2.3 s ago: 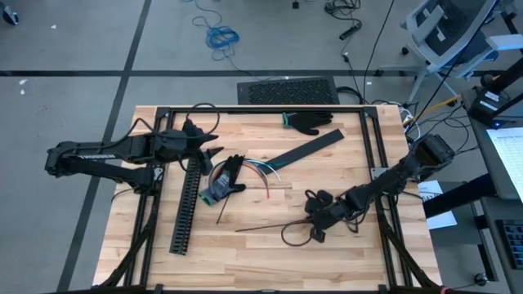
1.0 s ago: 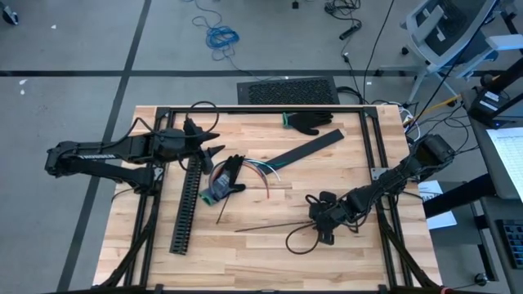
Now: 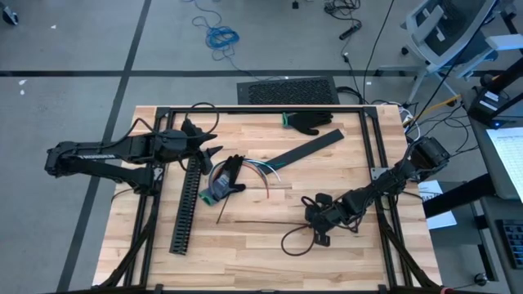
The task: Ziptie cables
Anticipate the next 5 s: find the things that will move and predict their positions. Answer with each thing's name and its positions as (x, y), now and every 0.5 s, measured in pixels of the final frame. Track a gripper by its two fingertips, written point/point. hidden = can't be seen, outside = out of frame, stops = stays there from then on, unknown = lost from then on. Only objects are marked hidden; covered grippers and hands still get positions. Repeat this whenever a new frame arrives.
black zip tie: (276, 223) (266, 221) (263, 212) (268, 201) (262, 189) (261, 189) (261, 189) (260, 188) (254, 178) (247, 167) (236, 140)
robot's left gripper: (217, 136)/(222, 146) (217, 136)/(222, 146) (237, 150)/(239, 161) (243, 176)/(242, 185) (247, 186)/(245, 194) (251, 193)/(249, 200) (254, 194)/(252, 200) (255, 192)/(255, 192) (253, 193)/(253, 193) (254, 176)/(254, 176) (243, 136)/(243, 136)
robot's right gripper: (311, 223)/(311, 223) (300, 221)/(300, 221) (292, 209)/(292, 209) (295, 197)/(295, 197) (287, 185)/(287, 184) (288, 185)/(288, 184) (288, 185)/(288, 184) (288, 185)/(288, 184) (285, 188)/(285, 176) (288, 150)/(296, 137) (305, 131)/(313, 125)

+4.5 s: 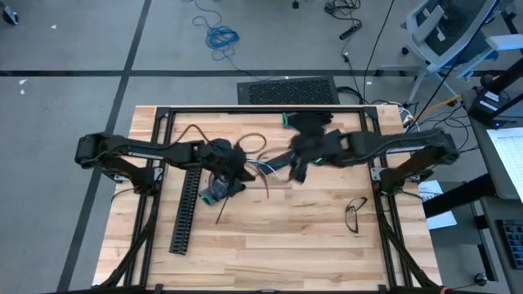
black zip tie: (248, 169) (236, 140) (235, 144) (247, 148) (250, 149) stops
robot's left gripper: (254, 178)/(254, 178) (243, 136)/(243, 136) (241, 143)/(241, 143) (252, 145)/(252, 145) (257, 150)/(257, 150) (256, 149)/(256, 149) (255, 146)/(255, 146) (256, 148)/(256, 148) (256, 149)/(256, 149) (256, 150)/(256, 150) (261, 151)/(261, 151)
robot's right gripper: (286, 155)/(292, 141) (308, 129)/(316, 123) (291, 138)/(297, 135) (271, 125)/(279, 121) (253, 121)/(262, 115) (258, 129)/(267, 122) (269, 127)/(275, 121) (254, 122)/(259, 116) (254, 118)/(260, 113) (254, 119)/(257, 116) (253, 121)/(256, 117)

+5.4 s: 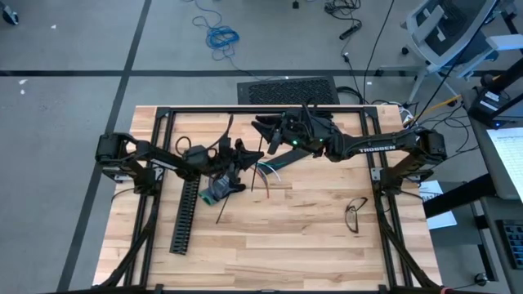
black zip tie: (258, 153) (257, 151) (253, 149) (257, 151) (257, 151) (257, 151) (257, 150) (257, 148) (256, 147) (267, 139) (280, 139)
robot's left gripper: (264, 154)/(264, 154) (263, 151)/(263, 151) (258, 147)/(258, 147) (264, 152)/(264, 152) (261, 149)/(261, 149) (263, 152)/(263, 152) (263, 151)/(263, 151) (263, 149)/(263, 149) (262, 148)/(262, 152) (251, 139)/(247, 151) (228, 114)/(228, 123)
robot's right gripper: (253, 121)/(256, 117) (252, 123)/(255, 119) (253, 122)/(254, 119) (253, 122)/(254, 119) (253, 122)/(255, 119) (253, 122)/(255, 119) (253, 122)/(255, 119) (254, 120)/(254, 120) (254, 121)/(254, 121) (261, 120)/(261, 120) (276, 118)/(276, 118)

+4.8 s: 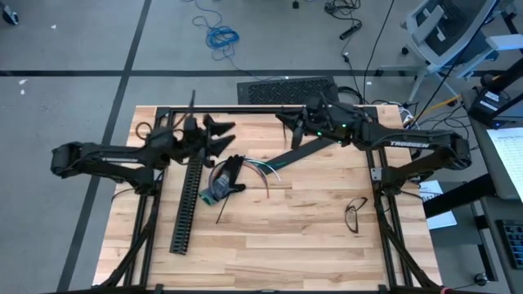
black zip tie: (284, 128) (273, 155) (261, 176) (249, 183) (248, 184) (252, 183) (249, 183) (244, 184) (239, 185) (235, 182) (231, 179)
robot's left gripper: (235, 124)/(235, 136) (234, 136)/(228, 143) (225, 161)/(211, 166) (227, 165)/(210, 166) (239, 189)/(221, 188) (244, 185)/(227, 184) (248, 184)/(231, 182) (242, 189)/(225, 186) (238, 197)/(220, 193) (237, 197)/(218, 194) (228, 196)/(228, 196)
robot's right gripper: (277, 114)/(277, 114) (262, 136)/(262, 136) (262, 146)/(262, 146) (254, 154)/(254, 154) (250, 151)/(250, 151) (261, 154)/(261, 154) (254, 139)/(254, 139) (251, 137)/(251, 137) (246, 130)/(246, 130) stops

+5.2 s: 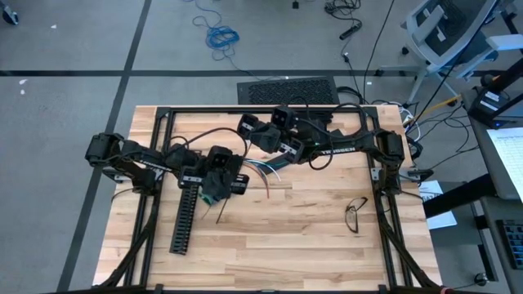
black zip tie: (230, 177) (230, 179) (226, 177) (220, 216) (214, 261) (212, 276) stops
robot's left gripper: (228, 197)/(228, 197) (228, 198)/(228, 198) (229, 196)/(229, 196) (233, 191)/(233, 191) (244, 213)/(244, 213) (223, 204)/(223, 204) (200, 261)/(199, 263) (218, 271)/(213, 285) (227, 269)/(227, 283) (227, 263)/(227, 271) (231, 262)/(230, 265)
robot's right gripper: (248, 131)/(248, 131) (250, 136)/(240, 132) (253, 142)/(238, 136) (248, 136)/(238, 131) (262, 147)/(253, 144) (303, 186)/(304, 178) (307, 220)/(310, 213) (318, 229)/(320, 220) (325, 228)/(327, 220) stops

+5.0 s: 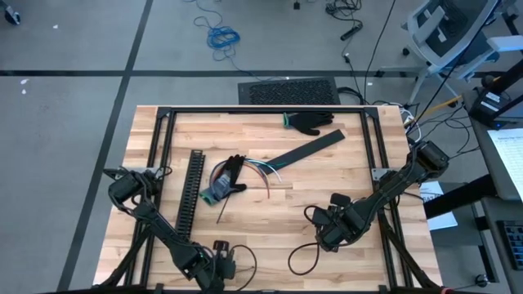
black zip tie: (212, 274) (215, 272) (222, 235) (227, 205) (225, 191) (224, 175) (238, 145) (250, 138) (254, 141) stops
robot's left gripper: (231, 262)/(230, 265) (234, 261)/(234, 261) (247, 209)/(247, 209) (248, 199)/(248, 199) (233, 188)/(233, 188) (224, 168)/(224, 168) (242, 140)/(242, 140) (256, 135)/(256, 135) stops
robot's right gripper: (325, 227)/(327, 218) (324, 222)/(327, 214) (321, 211)/(326, 203) (309, 192)/(315, 186) (290, 190)/(295, 186) (273, 158)/(277, 153) (265, 127)/(267, 122) (266, 117)/(267, 113) (260, 118)/(261, 115) (253, 124)/(253, 120) (263, 98)/(265, 93)

